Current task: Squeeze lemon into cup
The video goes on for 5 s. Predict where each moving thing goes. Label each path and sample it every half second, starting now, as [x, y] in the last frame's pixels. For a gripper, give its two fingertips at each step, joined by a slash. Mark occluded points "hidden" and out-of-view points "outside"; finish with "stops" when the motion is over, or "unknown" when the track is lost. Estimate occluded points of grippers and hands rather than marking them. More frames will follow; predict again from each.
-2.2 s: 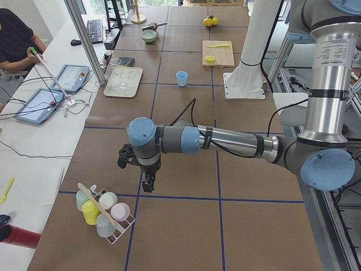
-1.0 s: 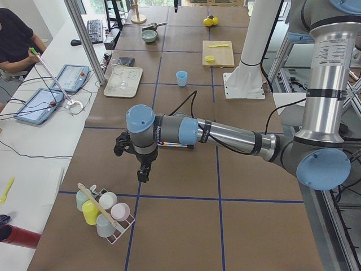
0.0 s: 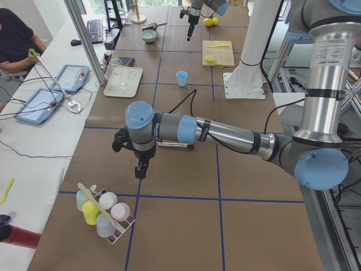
robot's right gripper: [187, 41]/[189, 36] [198, 51]/[200, 46] [205, 56]/[206, 51] [208, 59]/[208, 53] [208, 61]/[209, 55] stops

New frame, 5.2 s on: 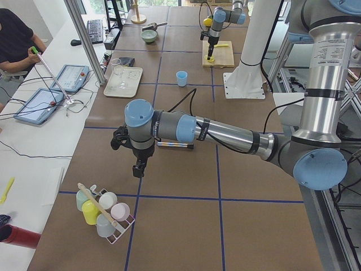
yellow lemon slice: [210, 58] [207, 55] [204, 52] [201, 49] [193, 55] [185, 62] [179, 67] [178, 69] [180, 70] hidden hidden
robot's right gripper: [208, 60]/[208, 56] [207, 59]/[208, 55] [205, 57]/[205, 53] [200, 53]/[201, 49] [195, 56]/[197, 52] [184, 64]/[186, 59] [175, 72]/[177, 67] [175, 73]/[178, 68] [178, 75]/[180, 70] stops

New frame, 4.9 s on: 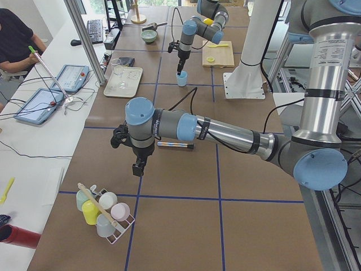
robot's left gripper: [141, 174]/[150, 155] [140, 172]/[149, 153] [140, 154]/[147, 138] [153, 137]/[158, 122] [165, 139]/[169, 126] [168, 145]/[172, 132] [168, 148]/[172, 136] [168, 149]/[172, 137] [170, 152]/[173, 139] [170, 152]/[174, 141] [171, 149]/[173, 144]
robot's right gripper: [179, 76]/[181, 70] [180, 73]/[183, 66] [177, 58]/[179, 52] [170, 40]/[170, 34] [166, 25]/[165, 20] [165, 15]/[165, 11] [165, 13]/[165, 9] stops

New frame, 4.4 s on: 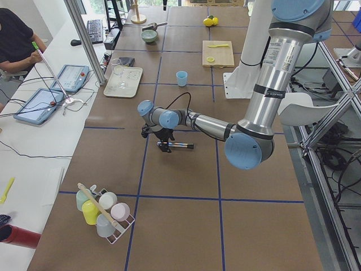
metal muddler with black tip: [175, 145] [175, 145] [174, 143] [164, 119] [154, 96] [146, 73] [155, 60] [158, 52] [160, 44] [164, 43] [171, 50]
robot's left gripper: [170, 152]/[174, 140] [171, 150]/[173, 143] [169, 144]/[170, 140] [156, 127]/[157, 124] [138, 99]/[140, 96] [143, 71]/[145, 67] [151, 60]/[154, 57] [149, 48]/[152, 44] [152, 38]/[154, 35] [161, 40]/[163, 37] [170, 50]/[172, 48]
robot's right gripper: [165, 11]/[165, 8] [165, 11]/[165, 8] [165, 11]/[165, 7] [165, 11]/[165, 7] [165, 12]/[165, 9] [166, 14]/[166, 10] [166, 15]/[167, 11] [168, 15]/[169, 11] [171, 11]/[171, 6] [175, 6]/[174, 2] [176, 6]/[175, 2]

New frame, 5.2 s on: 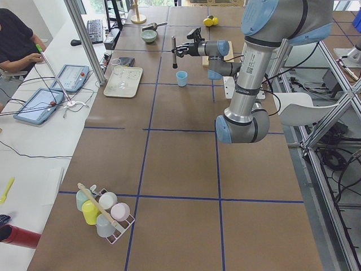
metal muddler with black tip: [174, 53] [177, 56] [179, 59] [179, 62] [180, 64] [181, 67] [182, 68] [182, 68] [182, 63] [180, 60] [175, 59]
robot's left gripper: [172, 51]/[174, 49] [174, 54]/[176, 52] [176, 58]/[178, 56] [177, 60]/[180, 58] [178, 64]/[180, 62] [179, 65]/[181, 63] [179, 66]/[181, 64] [180, 67]/[182, 65] [180, 62]/[183, 60] [178, 53]/[181, 51] [169, 47]/[171, 45]

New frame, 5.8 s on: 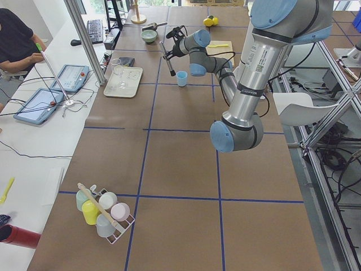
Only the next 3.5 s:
metal muddler with black tip: [168, 59] [171, 74] [175, 88] [177, 103] [177, 117] [179, 128] [181, 139] [180, 146]
robot's left gripper: [165, 59]/[168, 57] [169, 72]/[171, 70] [169, 88]/[171, 85] [174, 104]/[174, 101] [172, 120]/[173, 117] [178, 135]/[179, 132] [179, 144]/[179, 140] [175, 150]/[175, 147]

